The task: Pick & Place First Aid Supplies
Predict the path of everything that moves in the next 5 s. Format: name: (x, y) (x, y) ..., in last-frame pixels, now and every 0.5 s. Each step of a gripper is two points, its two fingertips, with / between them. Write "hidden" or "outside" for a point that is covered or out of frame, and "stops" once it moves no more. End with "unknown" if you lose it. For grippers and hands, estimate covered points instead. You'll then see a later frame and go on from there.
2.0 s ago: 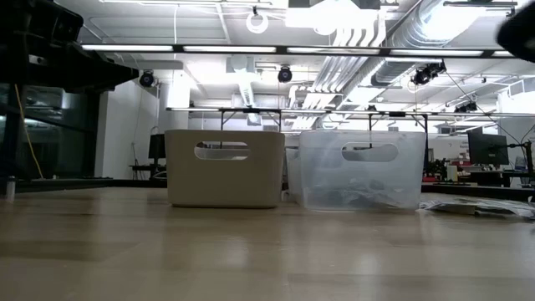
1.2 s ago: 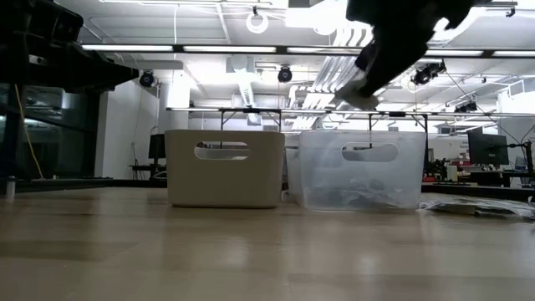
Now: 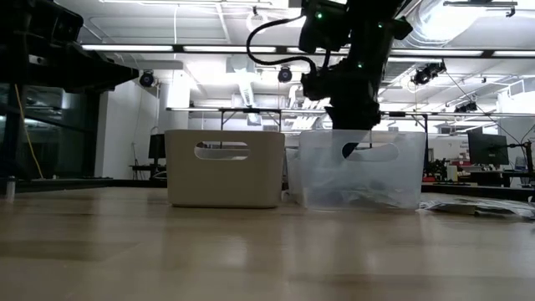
small white packet: (436, 203) (436, 203) (436, 203) (436, 203) (436, 203) (436, 203) (434, 192) (425, 130) (396, 48) hidden (379, 58)
robot's right gripper: (336, 158)/(339, 160) (377, 133)/(385, 135) (433, 154)/(432, 156) (437, 186)/(431, 186) (434, 206)/(428, 205) (436, 214)/(434, 213) (440, 196)/(440, 196) (428, 139)/(428, 139) (394, 30)/(394, 30) outside (388, 19)/(388, 19)

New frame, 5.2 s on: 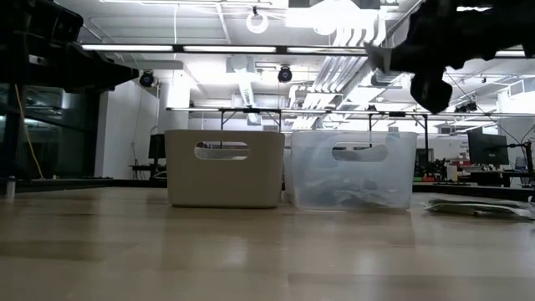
translucent plastic bin: (353, 170) (353, 170) (353, 170) (361, 170) (371, 170) stops
small white packet: (379, 58) (350, 104) (346, 148) hidden hidden hidden hidden hidden hidden hidden hidden
small white packet: (481, 202) (481, 202) (481, 202) (481, 202) (481, 202) (481, 202) (481, 202) (481, 202) (481, 202) (479, 189) (450, 121)
robot's right gripper: (377, 62)/(377, 62) (348, 99)/(348, 99) (338, 145)/(338, 145) (352, 155)/(358, 159) (420, 139)/(430, 141) (492, 159)/(511, 157) (492, 203)/(517, 203) (474, 221)/(504, 222) (486, 219)/(505, 218) (494, 204)/(498, 204) (450, 136)/(451, 137)

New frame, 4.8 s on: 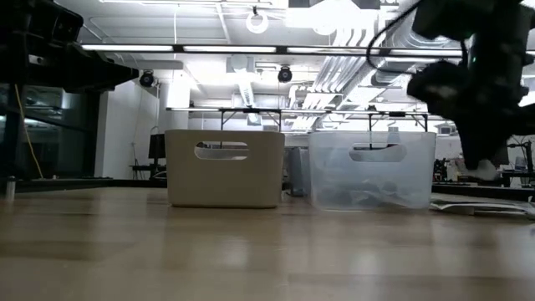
small white packet: (476, 169) (410, 50) (395, 42) (378, 82) (370, 117) (371, 156) hidden hidden hidden hidden hidden
robot's right gripper: (475, 170)/(477, 171) (412, 51)/(412, 53) outside (379, 66)/(379, 67) (370, 118)/(371, 119) (368, 141)/(370, 143) (379, 127)/(393, 136) (506, 112)/(531, 118) outside outside outside

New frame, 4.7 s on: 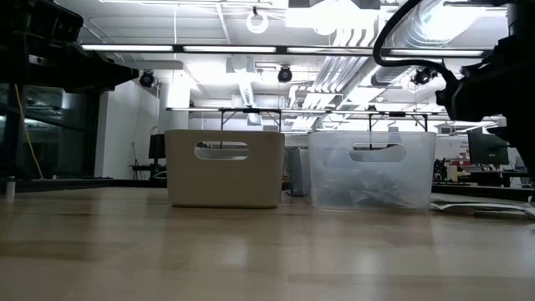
white gauze packet: hidden hidden (528, 198) (530, 170) (507, 108) (448, 61) (380, 109) (367, 132) (367, 159) (368, 184) hidden
robot's right gripper: outside outside outside outside outside (452, 61)/(452, 61) (373, 105)/(373, 105) (377, 138)/(377, 138) (370, 134)/(368, 138) (395, 100)/(397, 105) (436, 89)/(438, 95)

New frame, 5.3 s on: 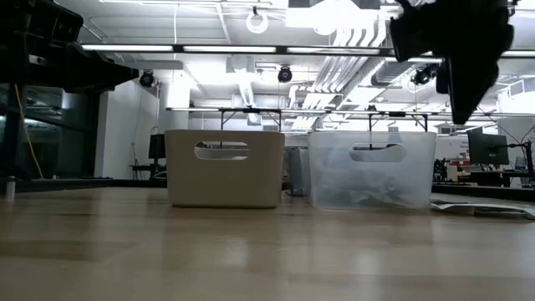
robot's right gripper: (459, 110)/(458, 121) outside outside outside outside outside outside outside outside outside outside

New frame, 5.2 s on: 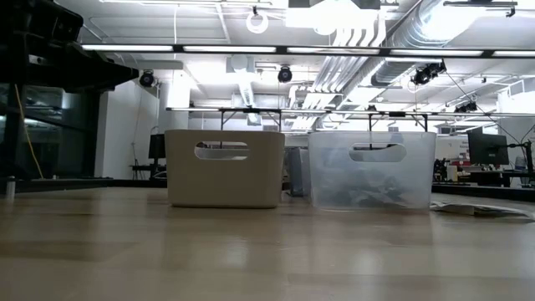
translucent plastic bin: (371, 170) (371, 170) (371, 170) (371, 170) (371, 170) (371, 170) (371, 170) (371, 170) (371, 170) (361, 169) (345, 169)
small white packet: hidden hidden hidden hidden (365, 129) (365, 157) (363, 164) hidden hidden hidden hidden
robot's right gripper: outside outside outside (354, 67)/(354, 67) (367, 134)/(369, 135) (361, 143)/(371, 148) (364, 125)/(377, 133) (423, 122)/(434, 124) (439, 165)/(439, 165) (401, 165)/(401, 165) (394, 159)/(394, 159)

